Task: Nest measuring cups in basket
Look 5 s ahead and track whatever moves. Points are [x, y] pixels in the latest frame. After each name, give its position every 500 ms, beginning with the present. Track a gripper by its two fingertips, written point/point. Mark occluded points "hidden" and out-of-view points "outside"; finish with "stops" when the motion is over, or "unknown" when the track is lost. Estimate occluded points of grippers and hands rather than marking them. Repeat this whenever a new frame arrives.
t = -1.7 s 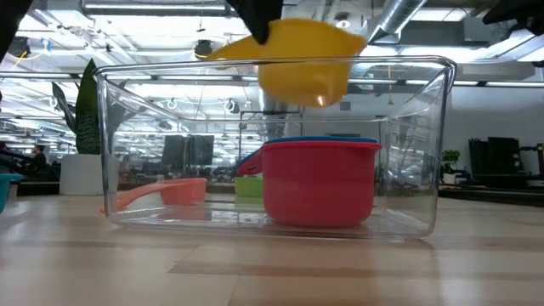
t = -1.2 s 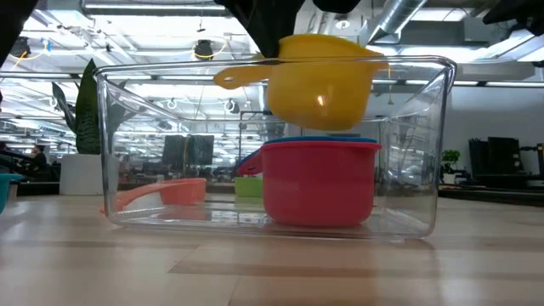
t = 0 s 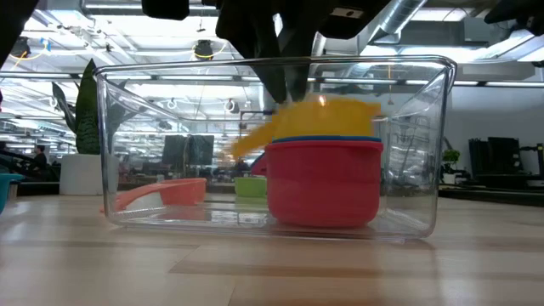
yellow measuring cup: [318, 136] [319, 157] [320, 165] [321, 166] [323, 167] stops
robot's left gripper: [295, 100]/[283, 100] [231, 103]/[211, 99] [212, 145]/[212, 145] [248, 159]/[248, 159] [208, 129]/[208, 129] [176, 117]/[176, 117] [175, 111]/[175, 111] [240, 64]/[240, 64] [262, 71]/[262, 71] [257, 107]/[257, 107] [247, 149]/[247, 149]
robot's right gripper: [487, 21]/[487, 23] [489, 24]/[489, 25] [490, 23]/[490, 25] [490, 23]/[490, 25] [492, 27]/[492, 28] [492, 27]/[492, 28] [492, 27]/[492, 28] [492, 26]/[492, 28] [488, 32]/[488, 33] stops

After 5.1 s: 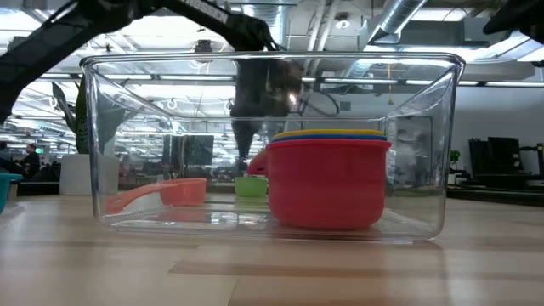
green measuring cup: [252, 187] [252, 187] [252, 187] [252, 187] [237, 186] [237, 186] [237, 186] [249, 163] [269, 124] [289, 86] [302, 69]
robot's left gripper: [245, 159]/[245, 159] [247, 171]/[246, 172] [288, 164]/[294, 163] [284, 168]/[290, 168] [260, 183]/[266, 184] [249, 153]/[252, 154] [246, 172]/[250, 173] [245, 191]/[247, 191] [293, 127]/[293, 127] [293, 85]/[293, 85] [284, 61]/[284, 61]

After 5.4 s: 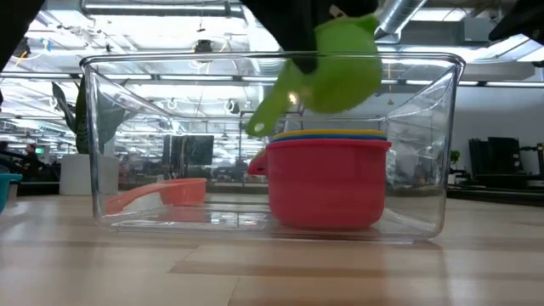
green measuring cup: [327, 70] [323, 85] [323, 113] [324, 142] [324, 159] stops
robot's left gripper: [310, 70]/[310, 70] [296, 94]/[296, 94] [311, 90]/[305, 89] [307, 95]/[292, 91] [280, 109]/[275, 106] [284, 111]/[280, 108] [233, 77]/[232, 72] [157, 54]/[156, 53] outside outside outside

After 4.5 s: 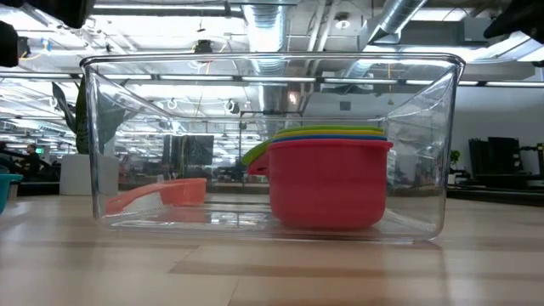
teal measuring cup: [2, 191] [2, 191] [2, 191] [2, 191] [2, 191] hidden hidden [314, 9] [320, 51] [324, 57] [323, 68]
robot's left gripper: outside outside outside outside outside outside outside [333, 14]/[333, 14] [342, 66]/[342, 66] [336, 84]/[336, 83] [334, 92]/[334, 92]

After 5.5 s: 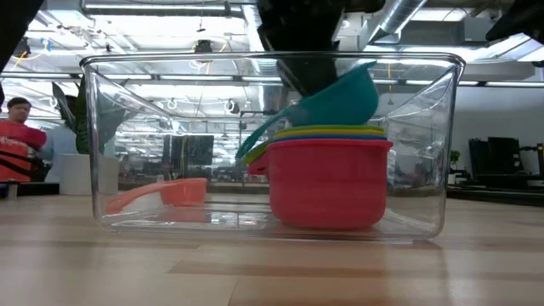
teal measuring cup: [327, 104] [319, 132] [314, 144] [316, 144] [319, 145] [322, 146] [324, 146] [324, 146] [324, 146] [326, 146] [328, 146]
robot's left gripper: [336, 122]/[336, 119] [324, 117]/[325, 112] [283, 47]/[284, 28] [219, 101]/[219, 101] [216, 140]/[216, 140] [241, 148]/[241, 148] [268, 104]/[268, 104] [254, 35]/[254, 35] [136, 89]/[136, 89] [163, 162]/[168, 160] [177, 201]/[188, 195]
robot's right gripper: [487, 39]/[488, 40] [487, 39]/[488, 40] [487, 39]/[488, 40] [487, 39]/[488, 40] [487, 39]/[488, 40] [487, 39]/[488, 40] [488, 39]/[488, 40] [489, 40]/[489, 41] [497, 48]/[497, 49] stops

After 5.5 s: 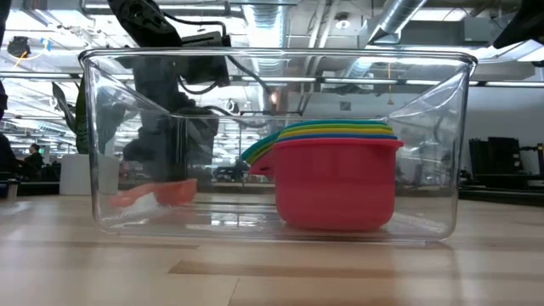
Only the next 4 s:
orange measuring cup: [162, 193] [178, 193] [178, 193] [183, 191] [206, 184] [244, 123] [292, 25] [307, 32] [314, 64]
robot's left gripper: [173, 201]/[182, 198] [177, 176]/[186, 173] [176, 169]/[184, 168] [179, 181]/[186, 182] [192, 205]/[194, 206] [287, 102]/[287, 101] outside [356, 7]/[355, 7] [350, 76]/[349, 76]

